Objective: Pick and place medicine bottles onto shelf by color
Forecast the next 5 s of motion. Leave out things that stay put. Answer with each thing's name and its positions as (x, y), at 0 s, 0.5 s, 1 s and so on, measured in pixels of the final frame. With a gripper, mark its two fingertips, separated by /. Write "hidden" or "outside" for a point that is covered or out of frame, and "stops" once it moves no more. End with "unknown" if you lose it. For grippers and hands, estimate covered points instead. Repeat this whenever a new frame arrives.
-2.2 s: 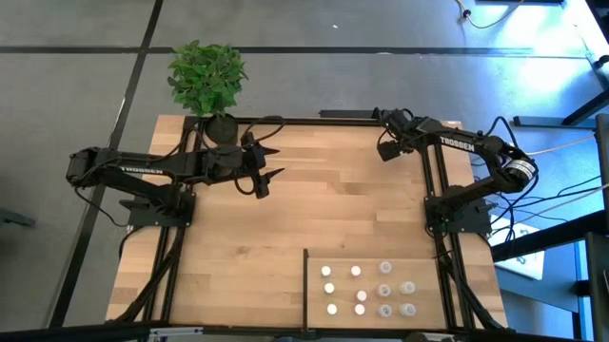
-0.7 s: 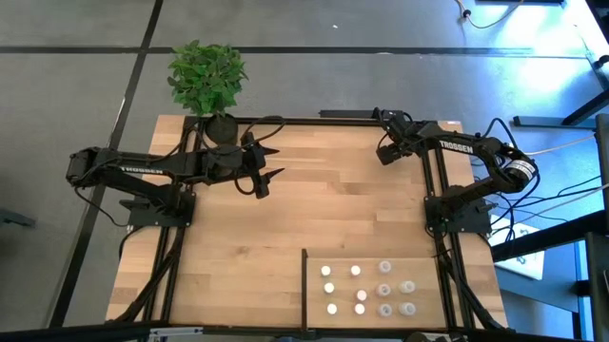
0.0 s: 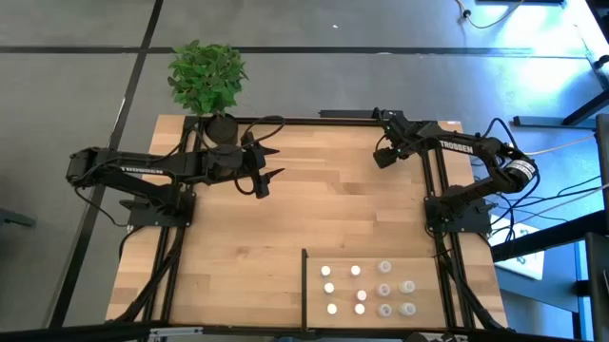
translucent white medicine bottle: hidden hidden hidden hidden hidden hidden hidden (389, 185) (394, 209) (402, 236) (408, 255)
robot's left gripper: (280, 152)/(284, 168) (280, 152)/(284, 168) (280, 152)/(284, 168) (280, 152)/(284, 168) (280, 152)/(284, 168) (280, 152)/(284, 168) (280, 152)/(284, 168) (284, 169)/(286, 185) (284, 198)/(282, 216) (282, 212)/(278, 230) (281, 228)/(275, 246)
robot's right gripper: (388, 157)/(398, 153) (384, 151)/(394, 149) (382, 143)/(392, 142) (384, 142)/(394, 141) (386, 143)/(394, 141) (385, 144)/(392, 141) (385, 149)/(392, 145) (382, 174)/(387, 167) (392, 208)/(396, 201) (406, 242)/(409, 234) (412, 260)/(416, 251)

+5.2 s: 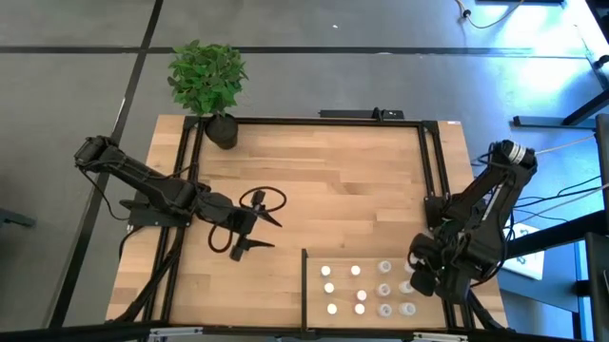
robot's left gripper: (282, 228)/(275, 246) (282, 228)/(275, 246) (282, 228)/(275, 246) (282, 228)/(275, 246) (283, 227)/(276, 245) (283, 210)/(282, 224) (253, 201)/(253, 202) (236, 192)/(236, 193) (225, 190)/(225, 190) stops
robot's right gripper: (412, 265)/(415, 257) (407, 271)/(411, 262) (407, 272)/(411, 261) (408, 275)/(413, 261) (403, 261)/(408, 246) (398, 225)/(399, 223) (406, 198)/(406, 198) (406, 202)/(406, 202) (411, 199)/(411, 199) (413, 210)/(413, 210) (406, 228)/(406, 228)

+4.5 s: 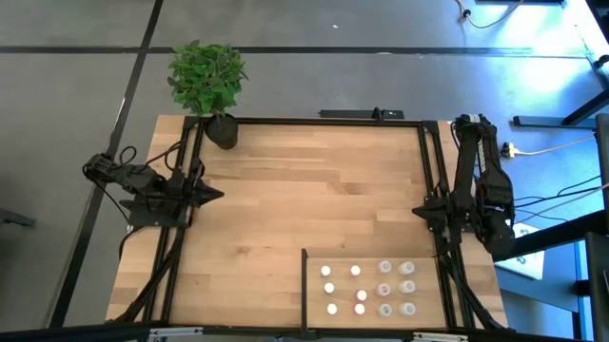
robot's left gripper: (224, 195)/(224, 195) (224, 195)/(224, 195) (226, 196)/(226, 196) (228, 198)/(228, 198) (229, 199)/(229, 199) (238, 204)/(238, 204) stops
robot's right gripper: (413, 210)/(413, 210) (406, 228)/(406, 228) (387, 233)/(387, 233) (396, 221)/(396, 221) (403, 215)/(403, 215) (398, 221)/(398, 221) (394, 225)/(394, 225) (394, 230)/(394, 230) stops

